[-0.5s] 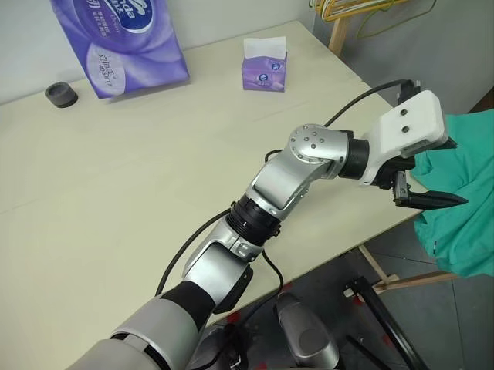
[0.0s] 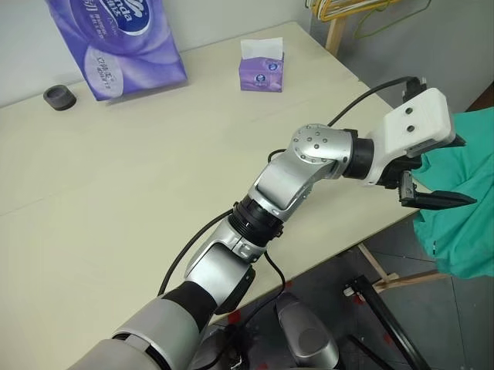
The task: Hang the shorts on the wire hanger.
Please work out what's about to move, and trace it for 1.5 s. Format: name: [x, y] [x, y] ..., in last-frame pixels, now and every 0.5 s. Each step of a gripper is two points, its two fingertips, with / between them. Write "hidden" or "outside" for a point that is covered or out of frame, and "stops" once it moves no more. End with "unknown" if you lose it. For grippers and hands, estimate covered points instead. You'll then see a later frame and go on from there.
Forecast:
left gripper: [466, 143]/[477, 201] [427, 145]/[439, 197] [275, 150]/[300, 175] [178, 162]/[217, 166]
right gripper: outside outside [361, 155]/[401, 142] [293, 180]/[320, 164]

